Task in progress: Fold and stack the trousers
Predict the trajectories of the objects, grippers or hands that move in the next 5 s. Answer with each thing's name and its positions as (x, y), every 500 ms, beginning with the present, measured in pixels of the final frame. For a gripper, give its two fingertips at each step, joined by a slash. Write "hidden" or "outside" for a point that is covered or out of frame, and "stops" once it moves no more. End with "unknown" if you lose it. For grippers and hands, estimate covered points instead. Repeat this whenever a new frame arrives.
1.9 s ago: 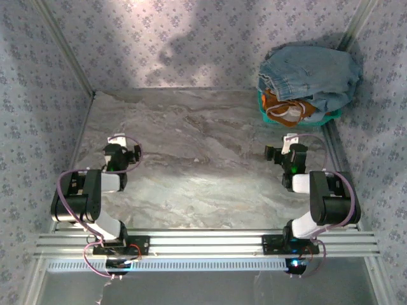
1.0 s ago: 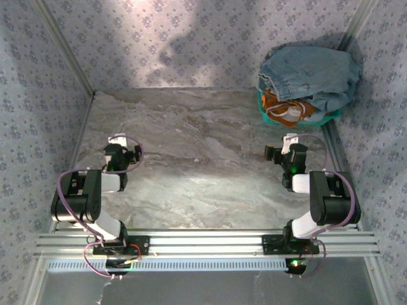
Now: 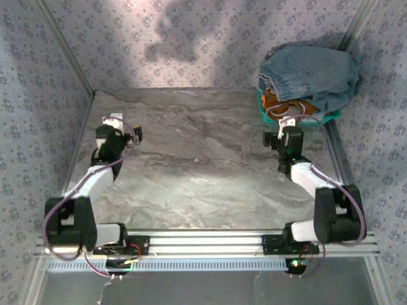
blue denim trousers: (310, 76) (310, 76) (310, 76) (310, 76) (310, 76) (310, 75) (310, 73) (309, 73) (308, 72) (287, 86) (234, 123)
robot's left gripper: (113, 129)/(136, 127) (83, 104)/(104, 89) (101, 130)/(114, 111) (123, 135)/(135, 118) (143, 147)/(158, 134) (142, 155)/(158, 142) (142, 154)/(158, 142) (143, 154)/(159, 142) (149, 155)/(167, 145) (140, 151)/(159, 141) (106, 143)/(124, 127)
robot's right gripper: (269, 132)/(292, 132) (293, 90)/(315, 103) (287, 103)/(303, 115) (284, 101)/(299, 112) (288, 92)/(301, 104) (291, 85)/(302, 99) (291, 77)/(301, 91) (296, 85)/(305, 99) (296, 83)/(297, 84) (280, 69)/(281, 70) (180, 109)/(193, 108)

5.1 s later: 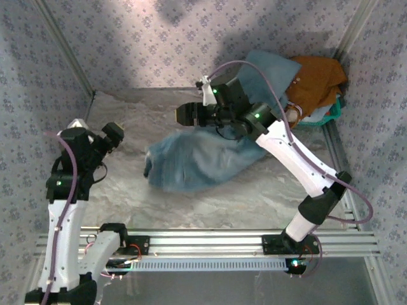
blue denim trousers: (224, 130) (211, 150) (209, 153) (209, 151) (210, 147) (209, 148) (184, 141) (182, 141) (178, 142) (177, 140) (193, 141)
robot's left gripper: (98, 146)/(116, 128) (139, 159)/(160, 152) (160, 196)/(179, 199) (166, 205)/(175, 206) (161, 178)/(161, 178) (141, 153)/(141, 153) (110, 132)/(111, 131) (126, 132)/(147, 121) (157, 177)/(180, 178) (162, 170)/(163, 170) (126, 147)/(126, 147)
robot's right gripper: (178, 114)/(193, 114) (249, 126)/(264, 133) (259, 154)/(270, 161) (257, 157)/(259, 158) (265, 147)/(265, 147) (271, 122)/(271, 122) (212, 64)/(219, 66) (221, 103)/(234, 107) (234, 142)/(248, 145) (242, 139)/(242, 139) (230, 113)/(230, 113)

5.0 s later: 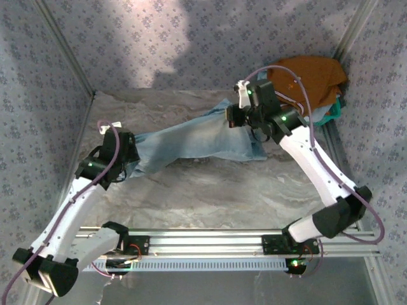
blue denim trousers: (193, 141) (164, 159) (153, 167) (151, 167) (151, 167) (150, 166) (151, 164) (155, 158) (156, 154) stops
robot's left gripper: (126, 147)/(126, 147) (100, 161)/(100, 161) (92, 163)/(109, 148) (128, 171)/(148, 162) (129, 170)/(148, 161) (128, 169)/(147, 160) (127, 165)/(146, 156) (129, 159)/(149, 151) (133, 169)/(152, 161) (133, 177)/(151, 167) (133, 174)/(152, 165)
robot's right gripper: (229, 113)/(230, 113) (179, 155)/(181, 154) (206, 152)/(216, 153) (233, 163)/(246, 165) (245, 168)/(245, 168) (237, 132)/(238, 131) (244, 116)/(244, 116) (231, 83)/(244, 84) (212, 133)/(221, 132) (207, 148)/(213, 147) (250, 142)/(250, 142)

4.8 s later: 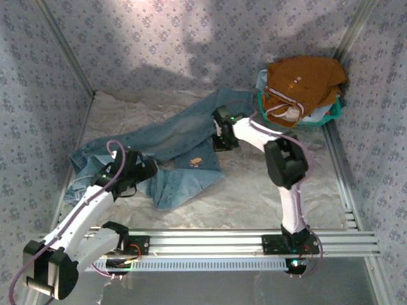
blue denim trousers: (156, 154) (156, 154) (156, 154) (156, 154) (163, 154) (174, 158) (177, 159) (177, 159) (176, 157) (174, 155) (172, 153)
robot's left gripper: (132, 176)/(151, 167) (136, 170)/(155, 161) (135, 175)/(153, 166) (135, 175)/(153, 166) (136, 174)/(154, 166) (147, 159)/(166, 151) (163, 175)/(178, 173) (186, 180)/(197, 187) (193, 181)/(193, 181) (201, 133)/(201, 133) (194, 128)/(194, 128)
robot's right gripper: (220, 148)/(220, 148) (241, 142)/(249, 143) (206, 150)/(213, 149) (207, 150)/(213, 149) (241, 152)/(242, 152) (302, 167)/(311, 176) (239, 161)/(252, 163) (252, 159)/(264, 162) (256, 159)/(269, 162) (262, 154)/(274, 159) (258, 163)/(271, 168)

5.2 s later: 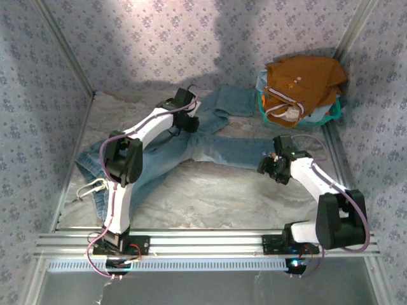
blue denim trousers: (172, 152) (172, 152) (172, 152) (172, 152) (172, 152) (169, 155) (176, 163) (186, 172) (186, 172) (184, 169) (182, 168)
robot's left gripper: (191, 127)/(195, 128) (173, 132)/(190, 134) (172, 175)/(180, 177) (163, 166)/(172, 168) (168, 167)/(168, 167) (172, 172)/(172, 172) (183, 200)/(183, 200) (169, 182)/(187, 190) (135, 183)/(152, 173) (123, 181)/(135, 166) (115, 165)/(126, 149)
robot's right gripper: (262, 170)/(276, 177) (263, 164)/(276, 173) (264, 160)/(275, 169) (264, 159)/(275, 168) (272, 161)/(273, 161) (287, 149)/(287, 149) (301, 157)/(302, 159) (281, 154)/(291, 164) (275, 171)/(276, 171) (274, 177)/(274, 177) (252, 148)/(257, 150)

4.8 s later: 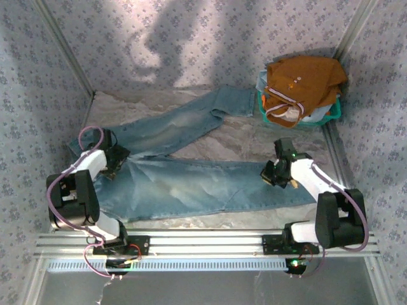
blue denim trousers: (182, 168) (182, 168) (182, 168) (182, 168) (183, 170) (185, 172) (188, 172) (188, 173) (191, 173) (194, 174) (195, 174)
robot's left gripper: (114, 172)/(124, 156) (132, 161)/(147, 149) (194, 128)/(211, 131) (204, 133)/(204, 133) (184, 158)/(184, 158) (179, 165)/(179, 165) (172, 162)/(189, 169) (130, 157)/(151, 151) (128, 155)/(149, 147) (96, 148)/(112, 132) (92, 147)/(101, 136)
robot's right gripper: (265, 179)/(266, 179) (237, 115)/(245, 118) (242, 123)/(253, 126) (255, 121)/(266, 126) (244, 128)/(255, 133) (248, 145)/(251, 146) (262, 153)/(262, 154) (245, 142)/(245, 142) (281, 151)/(281, 151) (276, 147)/(280, 150) (247, 150)/(253, 152)

